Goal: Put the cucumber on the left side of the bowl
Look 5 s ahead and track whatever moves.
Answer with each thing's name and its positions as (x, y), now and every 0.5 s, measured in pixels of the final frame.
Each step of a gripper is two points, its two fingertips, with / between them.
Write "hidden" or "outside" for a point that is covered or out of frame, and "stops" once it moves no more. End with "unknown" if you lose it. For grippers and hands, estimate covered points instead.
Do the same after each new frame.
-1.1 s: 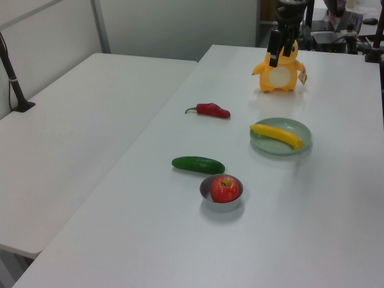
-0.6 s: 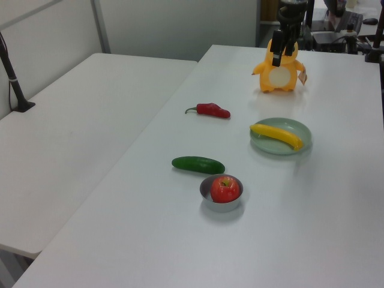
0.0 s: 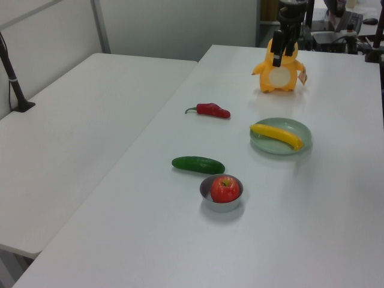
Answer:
green cucumber: (198, 165) (198, 165) (198, 165) (198, 165) (198, 165) (198, 165) (198, 165) (198, 165) (196, 166) (192, 160) (185, 123)
gripper: (289, 57)/(278, 67) (285, 58)/(273, 68) (279, 61)/(268, 71) (271, 67)/(259, 77) (242, 92)/(230, 101) (226, 125)/(213, 135) (217, 144)/(203, 156) (214, 157)/(202, 171) (208, 166)/(202, 174) (205, 162)/(199, 170) (197, 126)/(190, 132)

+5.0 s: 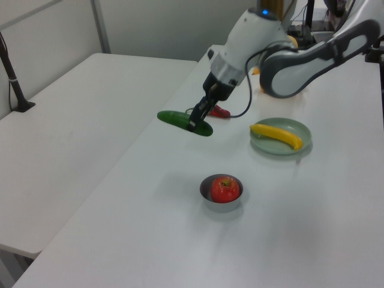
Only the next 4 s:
green cucumber: (185, 123) (204, 135) (223, 178) (228, 206) (226, 217) (223, 218) (222, 225) stops
gripper: (197, 126)/(190, 132) (217, 136)/(210, 141) (236, 177)/(230, 186) (241, 206)/(236, 216) (237, 216)/(233, 228) (235, 213)/(230, 225) (233, 201)/(224, 219) (248, 136)/(239, 155) (271, 75)/(259, 90)

